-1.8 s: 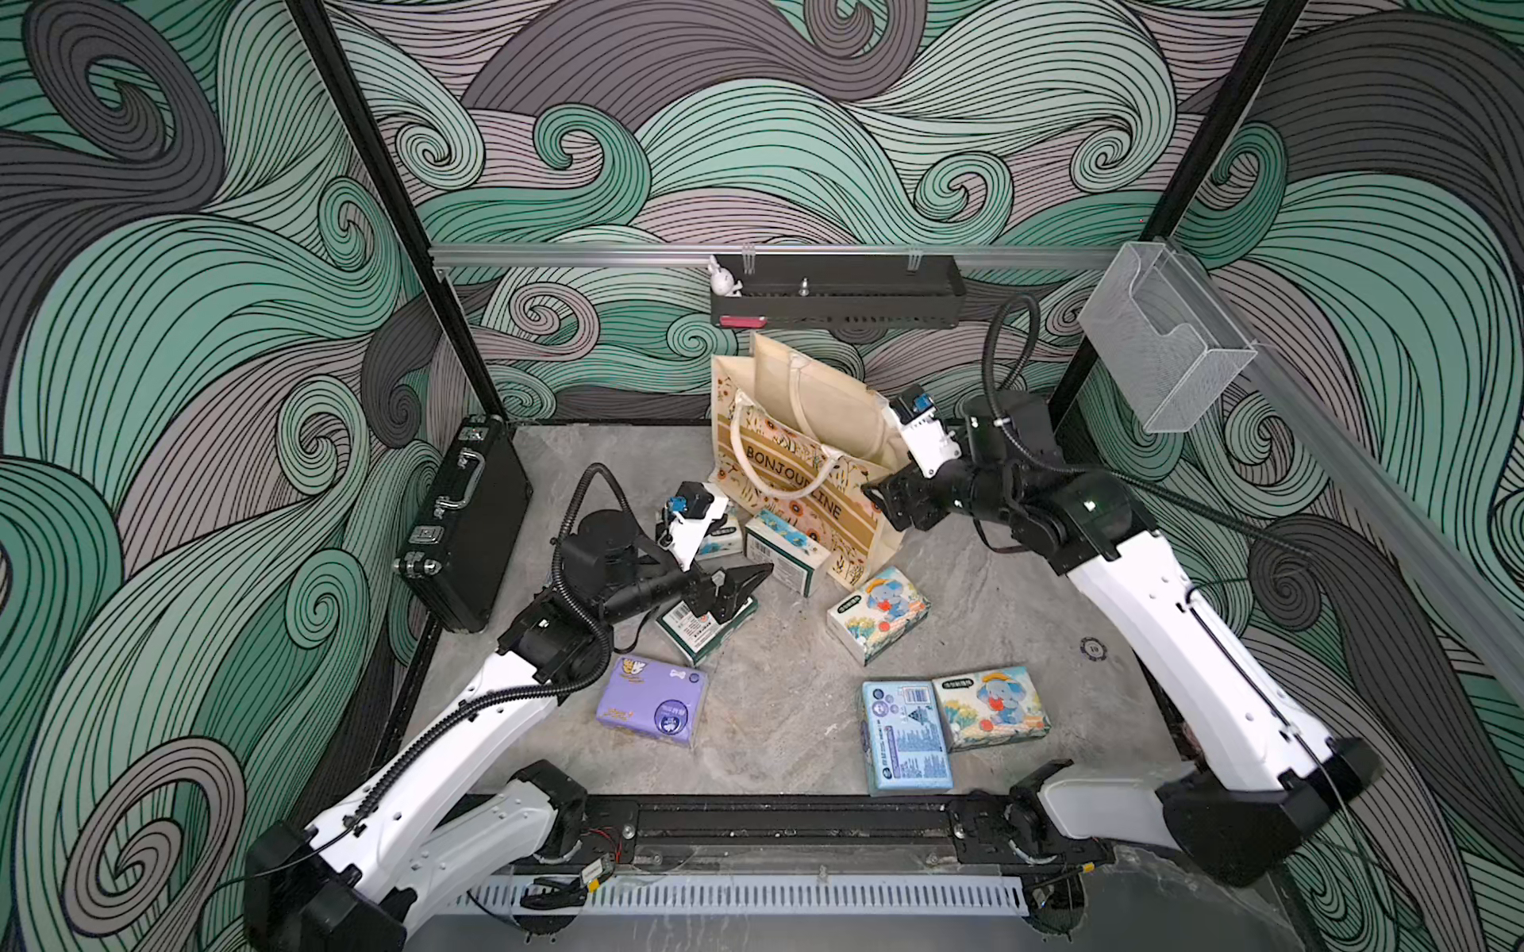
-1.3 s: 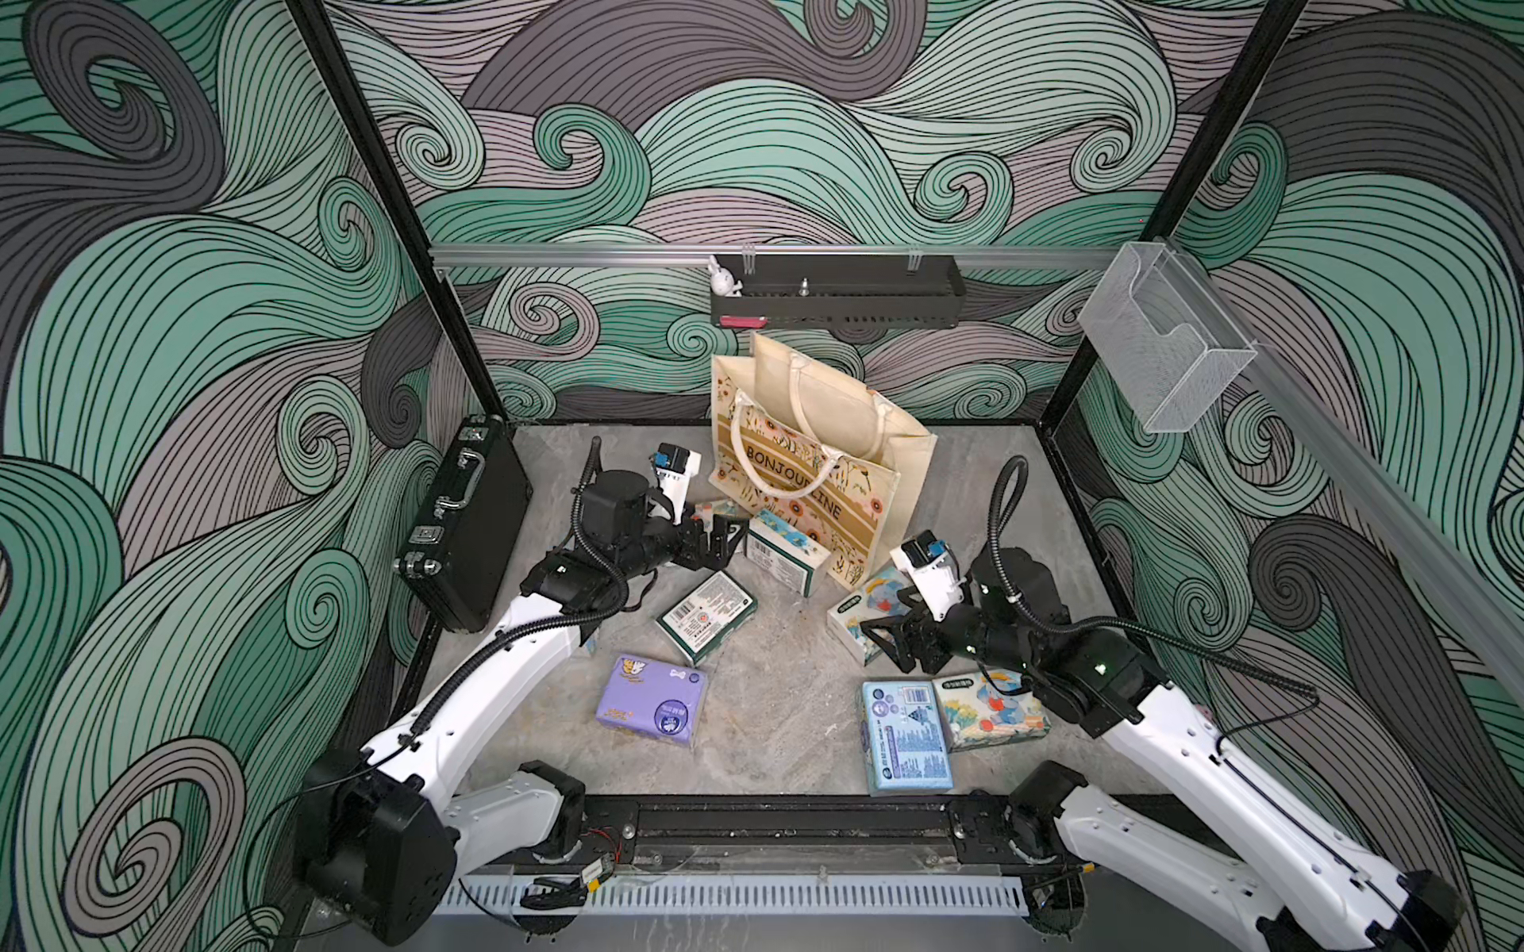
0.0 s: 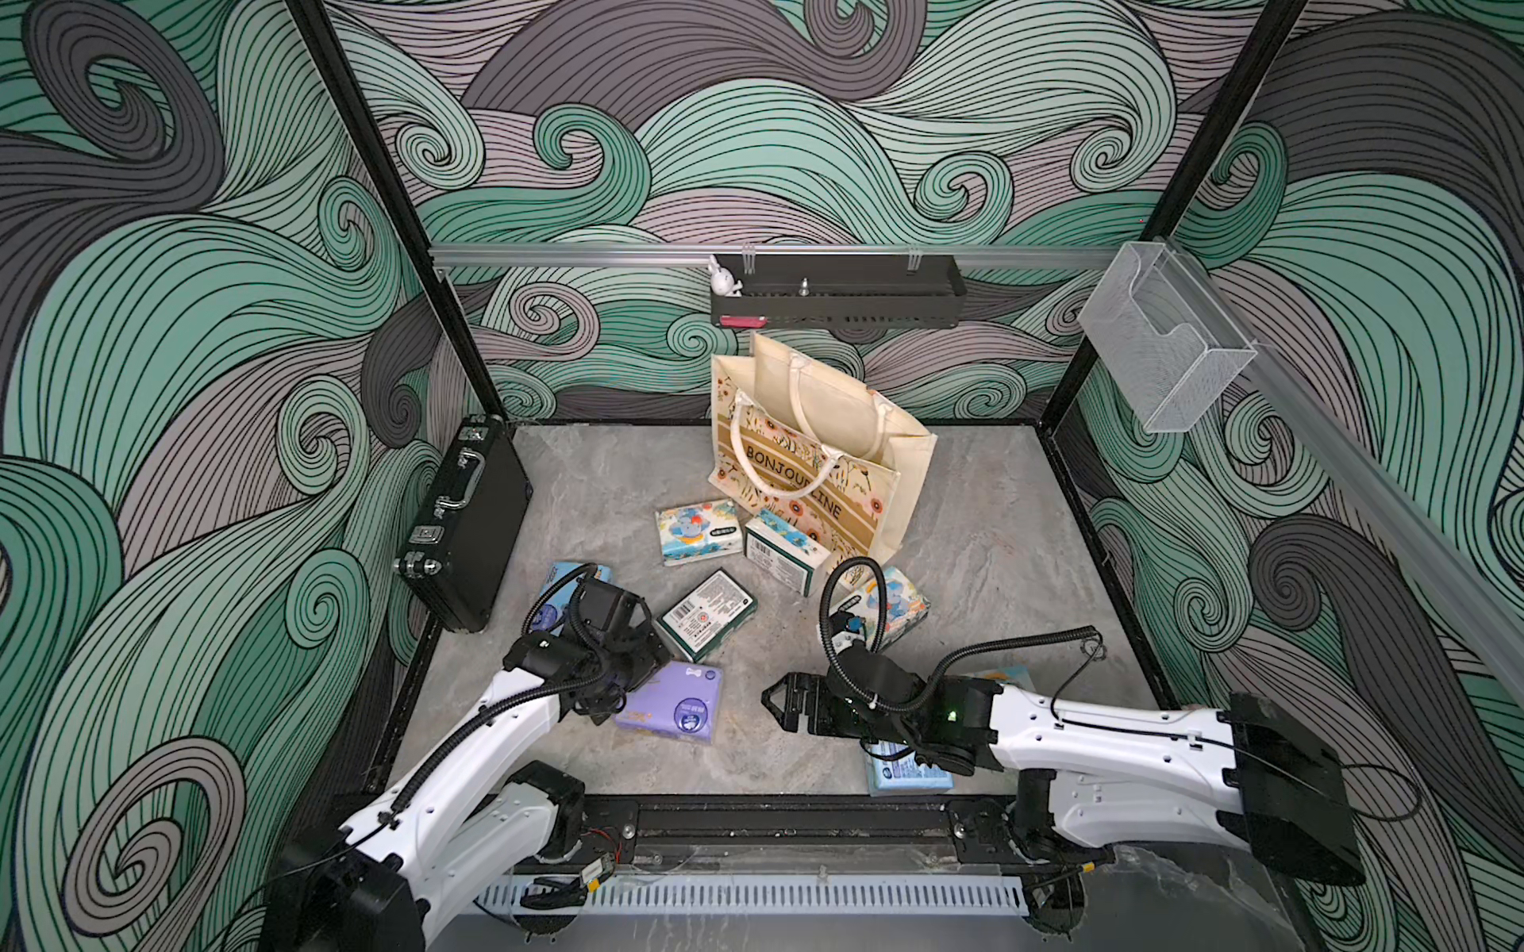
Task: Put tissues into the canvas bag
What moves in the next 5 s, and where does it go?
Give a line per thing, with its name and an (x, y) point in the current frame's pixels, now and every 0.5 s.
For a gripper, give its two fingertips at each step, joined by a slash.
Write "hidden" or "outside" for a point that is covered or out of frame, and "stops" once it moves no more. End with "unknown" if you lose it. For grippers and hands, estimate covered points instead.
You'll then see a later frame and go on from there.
purple tissue pack: (669, 700) (710, 704) (722, 708) (735, 709) (745, 709) (751, 705) (755, 702) (753, 702) (753, 696) (786, 639) (883, 472)
robot's left gripper: (621, 696)/(666, 653) (666, 673)/(701, 638) (671, 694)/(701, 664) (692, 686)/(724, 659) (683, 715)/(732, 688) (707, 706)/(715, 702) (709, 707)/(714, 704) (704, 709)/(709, 707) (692, 716)/(719, 702) (683, 644)/(727, 635) (658, 641)/(709, 646)
robot's right gripper: (764, 697)/(815, 703) (764, 700)/(816, 707) (755, 692)/(803, 703) (767, 667)/(812, 681) (771, 676)/(815, 686) (766, 690)/(809, 703) (759, 691)/(802, 705) (739, 683)/(771, 698) (745, 694)/(766, 703) (790, 633)/(806, 629) (892, 472)/(920, 458)

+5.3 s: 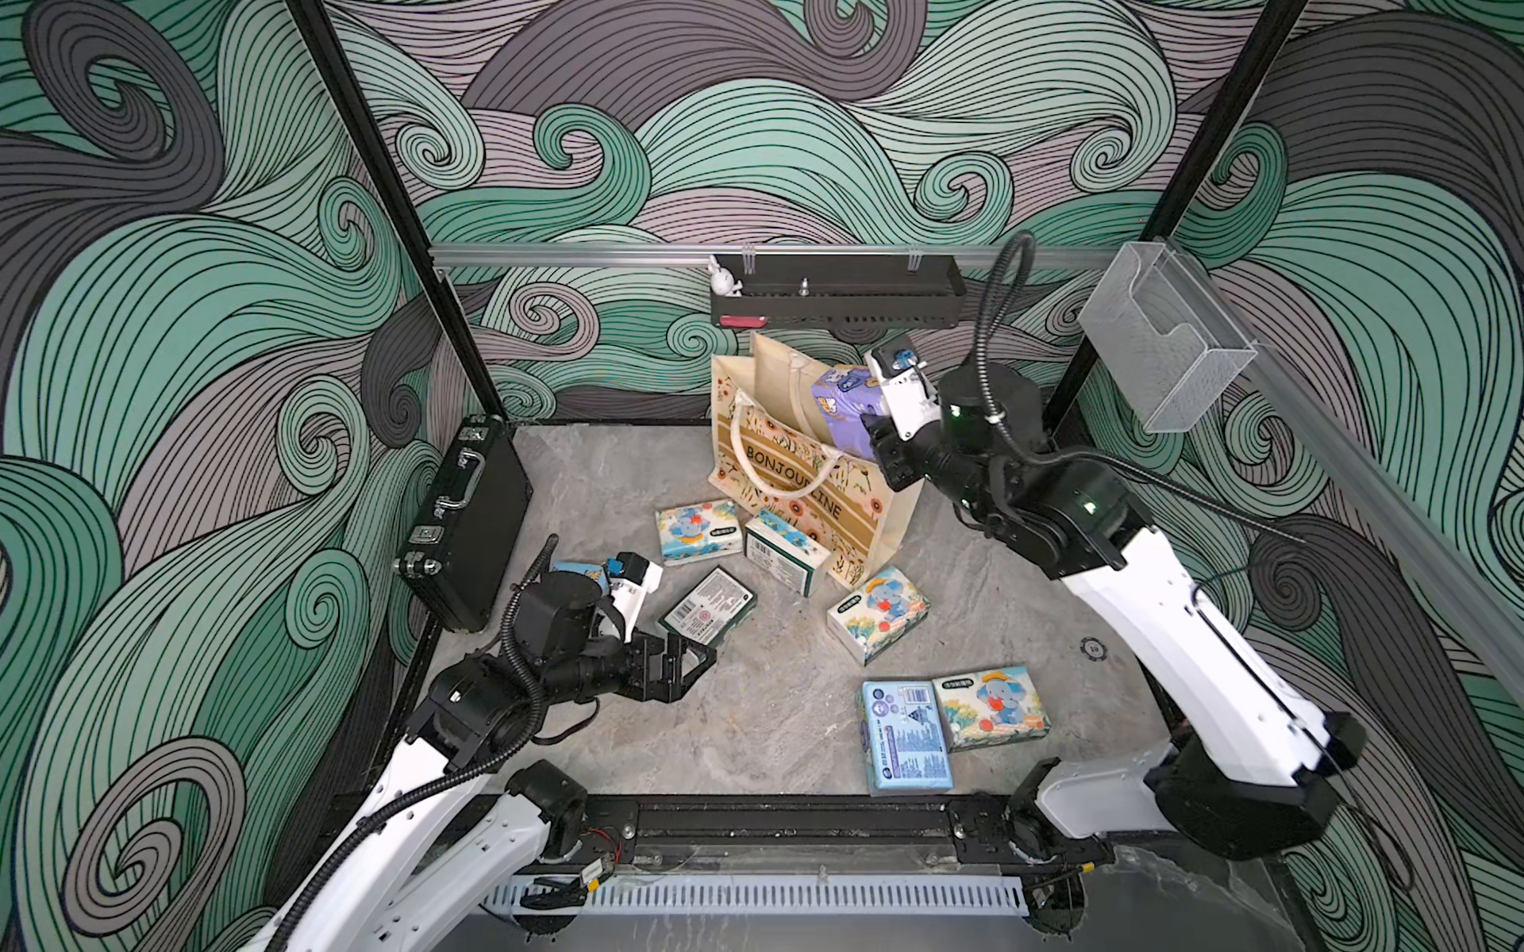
light blue tissue pack: (905, 735) (905, 735) (905, 735) (905, 735) (905, 735) (903, 735) (857, 733) (832, 740) (824, 736) (840, 708) (819, 697)
robot's left gripper: (666, 645)/(715, 653) (674, 649)/(721, 658) (676, 648)/(723, 657) (688, 654)/(732, 658) (738, 682)/(778, 675) (769, 684)/(809, 679) (768, 697)/(803, 692) (765, 708)/(798, 702) (787, 690)/(821, 684) (815, 659)/(849, 654) (830, 610)/(861, 602)
robot's right gripper: (867, 418)/(898, 400) (845, 413)/(872, 394) (862, 409)/(923, 376) (890, 565)/(953, 552) (916, 678)/(975, 699) (885, 705)/(938, 729) (836, 694)/(882, 722) (800, 685)/(844, 710) (805, 678)/(850, 705) (834, 650)/(874, 681) (840, 677)/(878, 703)

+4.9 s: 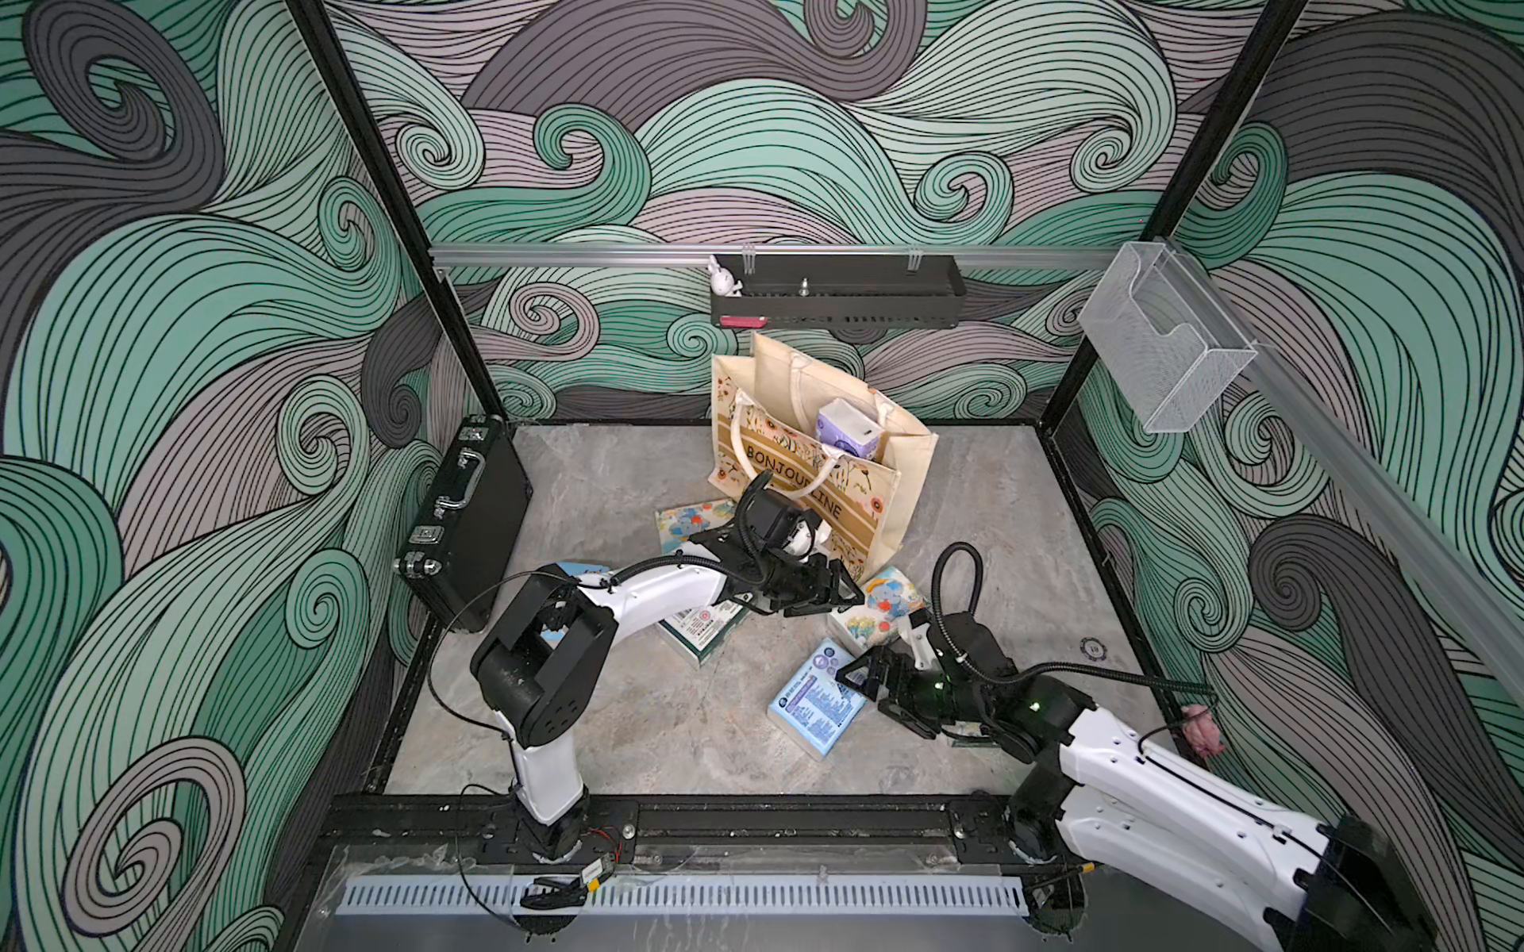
light blue tissue pack: (819, 697) (819, 697) (825, 695) (830, 691) (814, 685) (809, 683) (807, 682) (804, 681) stops
robot's left gripper: (831, 608)/(862, 601) (775, 660)/(808, 657) (762, 721)/(798, 716) (780, 704)/(818, 699) (746, 678)/(785, 674) (739, 687)/(772, 684) (757, 669)/(782, 667) (754, 675)/(771, 673) stops
robot's right gripper: (837, 677)/(876, 705) (855, 678)/(900, 682) (832, 657)/(875, 656) (835, 687)/(871, 690) (819, 710)/(853, 712) (825, 691)/(859, 692) (829, 690)/(865, 694) (823, 687)/(858, 696) (819, 678)/(853, 691) (811, 671)/(840, 686) (804, 665)/(824, 680)

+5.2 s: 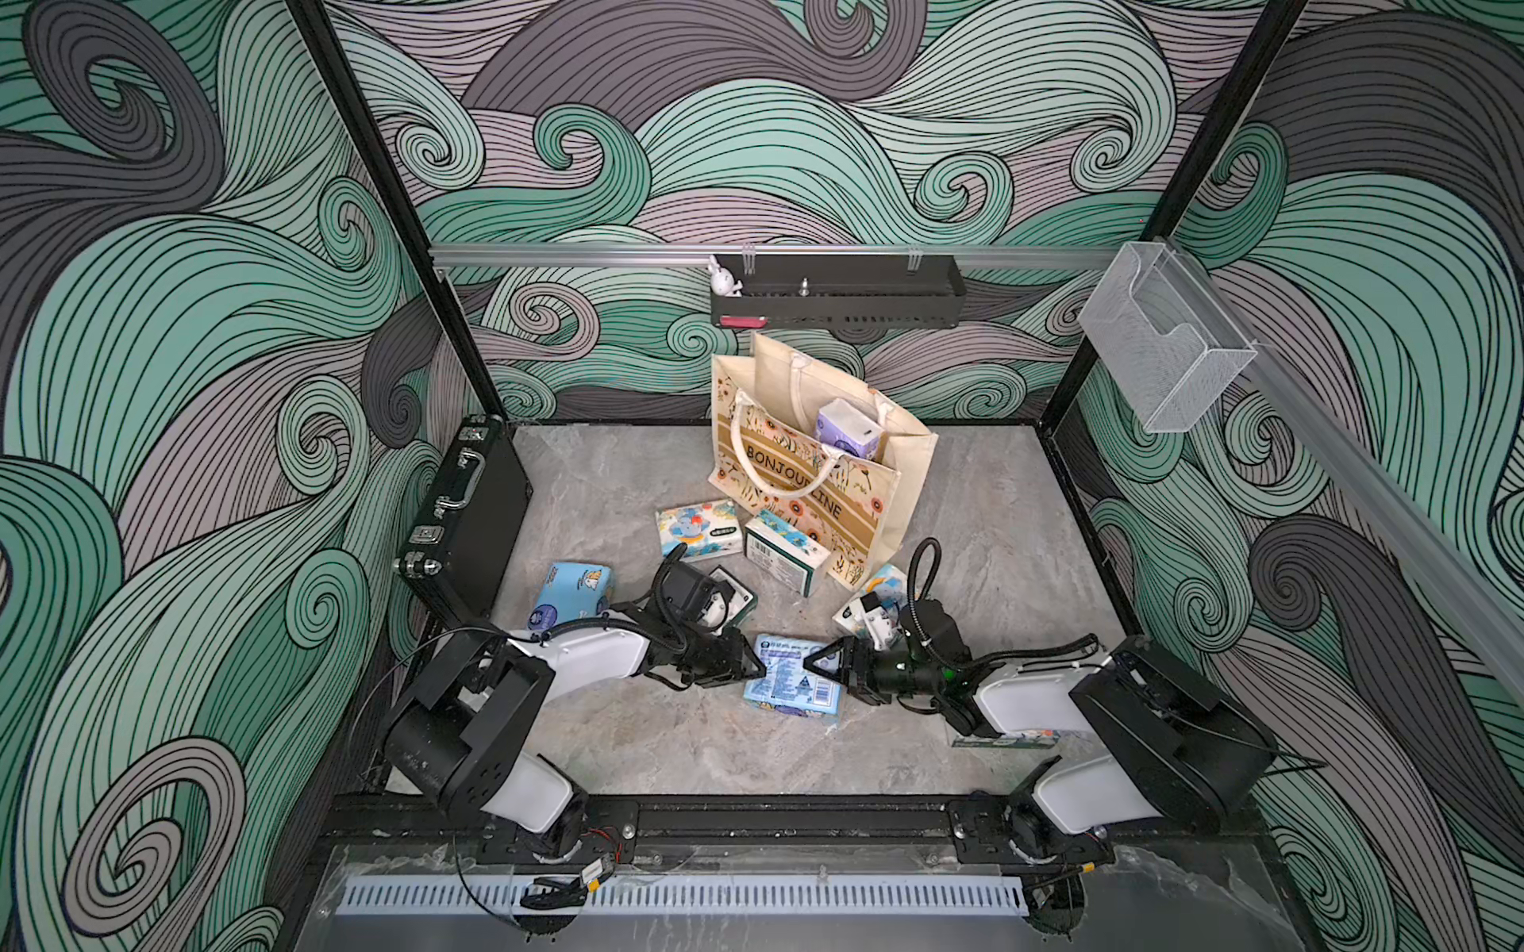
light blue tissue pack: (795, 676) (802, 658) (820, 583) (827, 441) (806, 392) (791, 389) (784, 395) stops
robot's left gripper: (746, 677)/(762, 674) (728, 679)/(763, 670) (679, 609)/(723, 611) (660, 617)/(701, 638) (659, 619)/(700, 639) (660, 619)/(700, 639) (664, 619)/(705, 637) (678, 626)/(722, 635) (762, 581)/(794, 572) (797, 555)/(823, 545) (740, 589)/(770, 576)
robot's right gripper: (804, 664)/(822, 677) (805, 660)/(818, 669) (839, 570)/(855, 565) (814, 410)/(842, 397) (801, 374)/(831, 358) (794, 371)/(840, 345) (846, 402)/(909, 388) (910, 544)/(972, 554) (898, 633)/(943, 639) (864, 614)/(876, 617) (854, 611)/(865, 613)

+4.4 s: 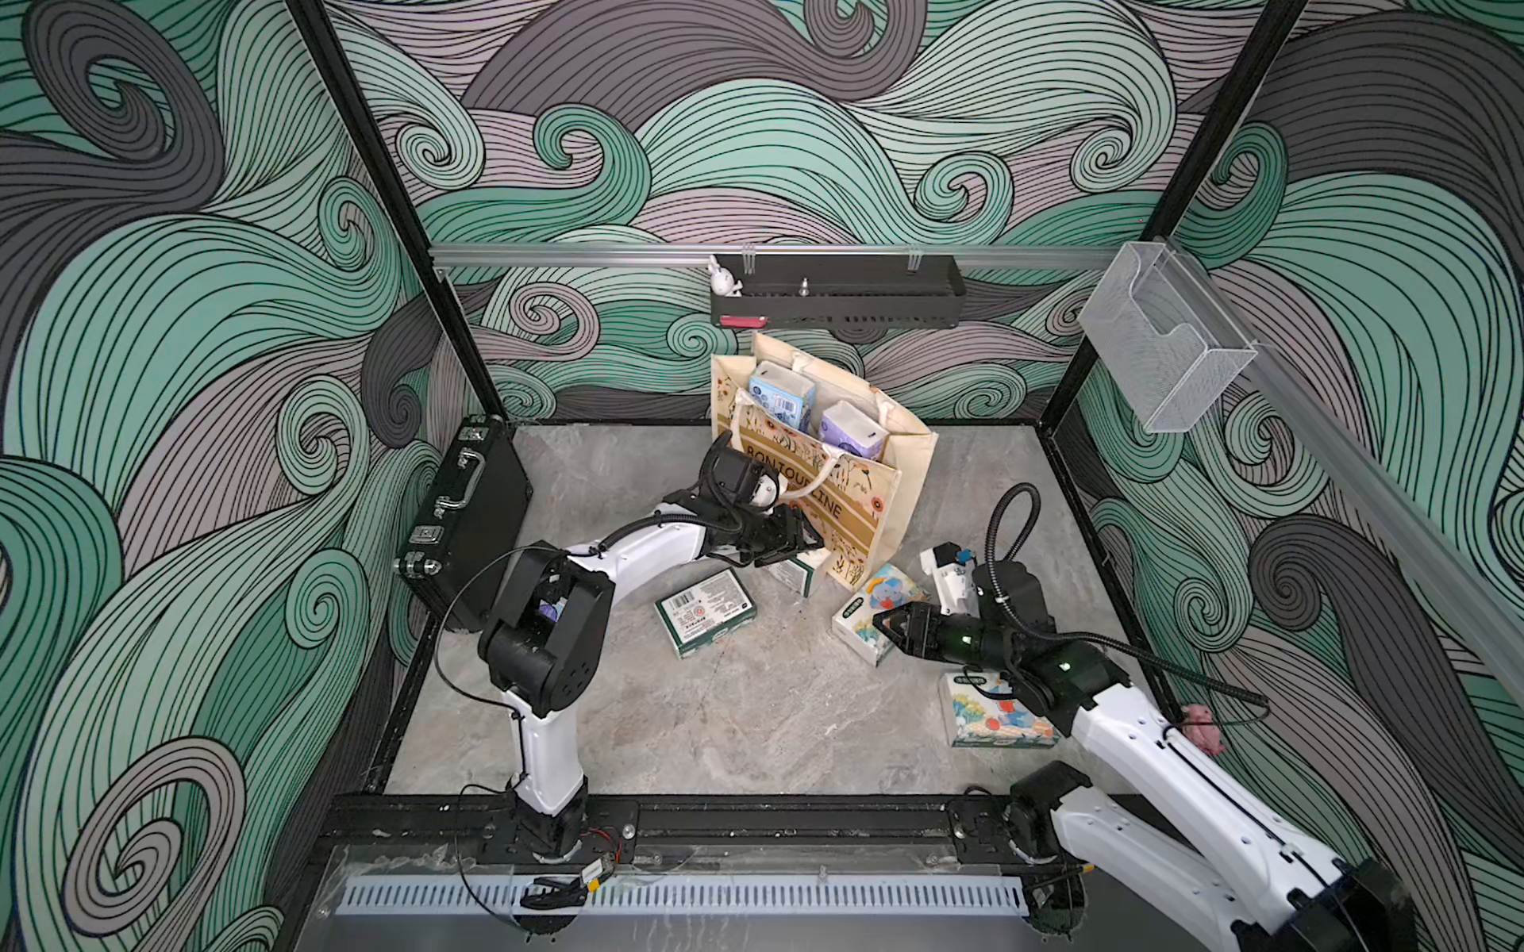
purple tissue pack: (850, 436) (850, 436) (850, 436) (850, 436) (850, 436) (850, 436) (850, 436) (853, 438) (854, 460) (856, 483) (857, 501)
light blue tissue pack: (779, 400) (779, 400) (779, 400) (779, 400) (779, 400) (779, 400) (779, 400) (776, 407) (774, 435) (771, 462) (767, 487)
beige canvas bag: (817, 462) (817, 462) (817, 462) (817, 462) (817, 462) (817, 462) (817, 462) (817, 466) (819, 480) (822, 493) (824, 508)
robot's left gripper: (796, 553)/(822, 543) (754, 583)/(784, 571) (702, 584)/(734, 567) (711, 429)/(748, 425) (710, 369)/(745, 376) (727, 350)/(760, 373) (725, 350)/(756, 375) (731, 378)/(733, 379) (727, 419)/(729, 420) (726, 454)/(728, 455) (766, 387)/(785, 426)
robot's right gripper: (873, 620)/(888, 623) (845, 610)/(856, 612) (917, 614)/(930, 619) (871, 552)/(902, 555) (888, 532)/(921, 531) (890, 541)/(924, 539) (892, 544)/(926, 541) (908, 496)/(943, 497) (881, 455)/(929, 463) (923, 472)/(926, 472) (925, 500)/(927, 500)

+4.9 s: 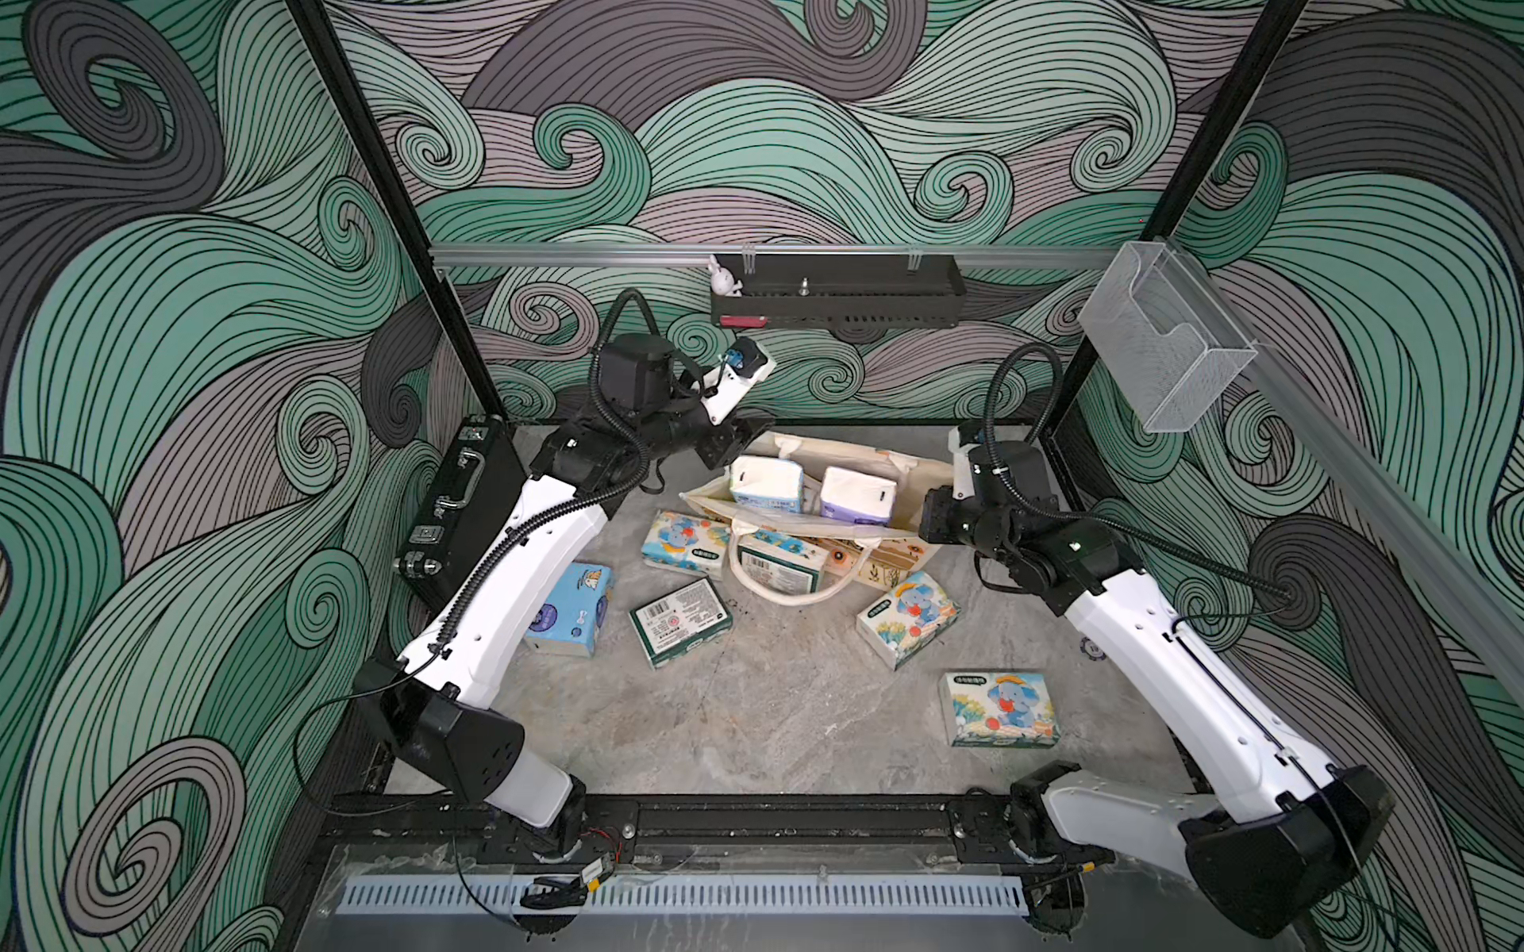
purple tissue pack: (857, 500) (857, 507) (857, 514) (852, 522) (847, 530) (848, 536) stops
light blue tissue pack: (767, 486) (768, 494) (769, 502) (773, 516) (777, 530) (782, 540) (785, 545) (780, 547) stops
robot's left gripper: (747, 391)/(772, 424) (810, 473)/(806, 511) (829, 464)/(823, 500) (812, 451)/(808, 486) (805, 427)/(805, 430) (780, 450)/(780, 453) (774, 469)/(776, 471) stops
robot's right gripper: (927, 500)/(929, 500) (923, 502)/(925, 502) (927, 514)/(928, 514) (927, 519)/(928, 519) (924, 516)/(926, 516) (926, 548)/(969, 547) (852, 603)/(900, 594) (785, 580)/(834, 573) (759, 574)/(811, 567) (762, 579)/(813, 560) (817, 641)/(826, 585)

